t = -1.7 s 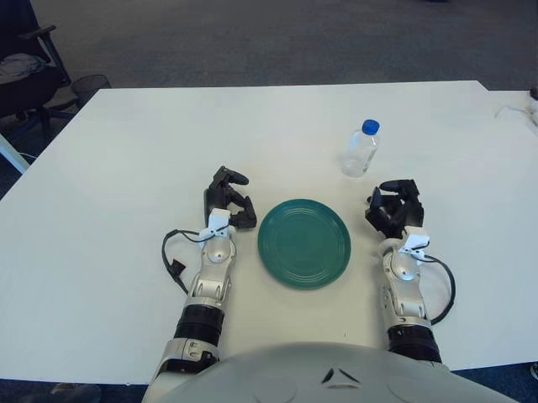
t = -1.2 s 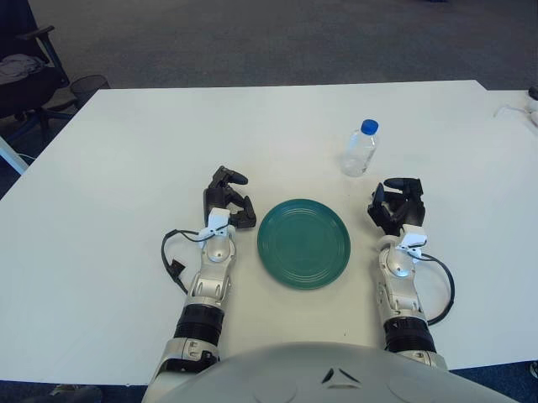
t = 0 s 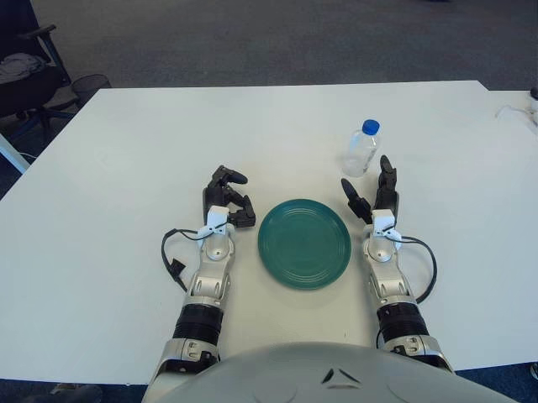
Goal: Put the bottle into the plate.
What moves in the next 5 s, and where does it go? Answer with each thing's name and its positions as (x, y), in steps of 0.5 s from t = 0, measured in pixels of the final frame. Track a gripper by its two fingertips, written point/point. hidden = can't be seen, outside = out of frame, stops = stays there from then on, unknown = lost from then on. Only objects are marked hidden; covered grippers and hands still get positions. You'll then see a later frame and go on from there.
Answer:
right gripper: (343, 180)/(383, 156) (356, 174)/(406, 155) (368, 168)/(428, 154) (368, 158)/(425, 150) (363, 155)/(418, 145) (358, 154)/(411, 140) (355, 155)/(407, 139) (353, 157)/(402, 139) (353, 156)/(400, 139) stops

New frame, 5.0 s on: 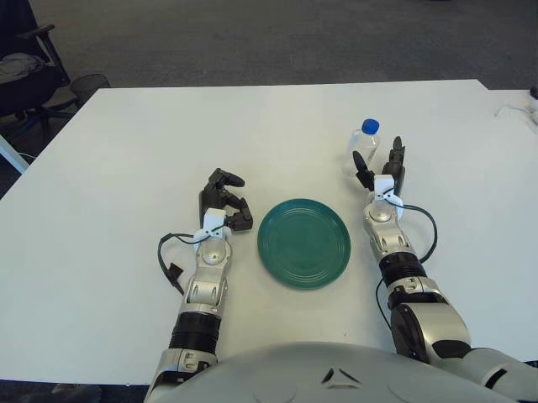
clear plastic bottle with blue cap: (361, 151) (353, 147) (333, 145) (309, 145) (295, 146) (288, 148) stops
right gripper: (354, 152)/(398, 137) (339, 148)/(380, 131) (333, 148)/(371, 130) (329, 146)/(367, 127) (327, 145)/(364, 127) (326, 145)/(363, 126) (322, 137)/(357, 109) (319, 128)/(352, 92) (292, 130)/(317, 83) (274, 133)/(289, 79) (270, 139)/(282, 86)

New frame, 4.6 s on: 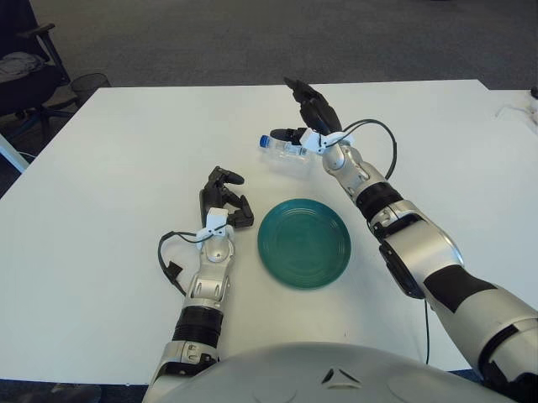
right gripper: (271, 133)/(284, 78) (270, 140)/(282, 88) (272, 148)/(283, 99) (273, 154)/(284, 106) (273, 159)/(283, 111) (273, 170)/(279, 121) (275, 179)/(276, 129) (278, 184)/(276, 130) (278, 183)/(276, 130) (278, 180)/(279, 129) (277, 167)/(284, 137)

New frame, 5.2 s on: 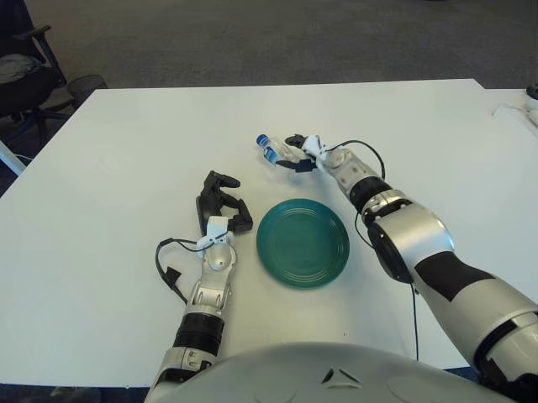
clear plastic bottle with blue cap: (278, 153) (273, 163) stops
right gripper: (277, 162)/(286, 140) (279, 158)/(283, 149) (279, 159)/(283, 150) (279, 165)/(283, 149) (278, 165)/(285, 145) (274, 143)/(284, 120) (256, 140)/(268, 115) (249, 145)/(260, 118) (245, 152)/(255, 123) (247, 156)/(255, 126) (251, 161)/(259, 127)

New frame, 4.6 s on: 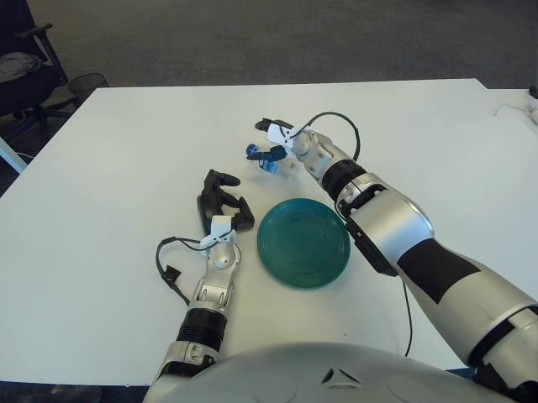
clear plastic bottle with blue cap: (272, 163) (272, 163) (272, 163) (271, 163) (271, 164) (271, 165) (272, 168) (273, 170) (274, 171) stops
right gripper: (247, 157)/(256, 126) (251, 162)/(259, 128) (255, 167)/(263, 129) (257, 173)/(264, 134) (259, 179)/(265, 139) (261, 184)/(266, 144) (268, 183)/(267, 149) (276, 182)/(269, 154) (281, 183)/(270, 158) (283, 186)/(271, 161) (285, 186)/(273, 161)

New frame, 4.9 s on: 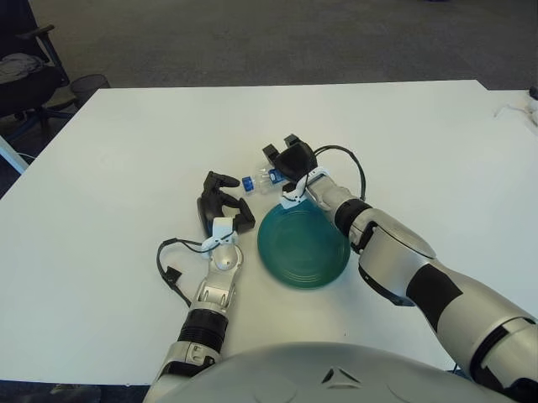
clear plastic bottle with blue cap: (274, 177) (283, 160) (292, 144) (297, 130) (299, 122) (309, 150) (315, 162) (316, 168) (315, 179) (312, 193) (310, 207)
right gripper: (284, 188)/(272, 163) (289, 174)/(282, 145) (294, 160)/(292, 128) (296, 149)/(297, 113) (294, 141)/(296, 102) (305, 169)/(296, 135) (314, 181)/(299, 147) (317, 187)/(300, 153) (319, 198)/(299, 164) (319, 211)/(296, 179) (320, 221)/(293, 192)

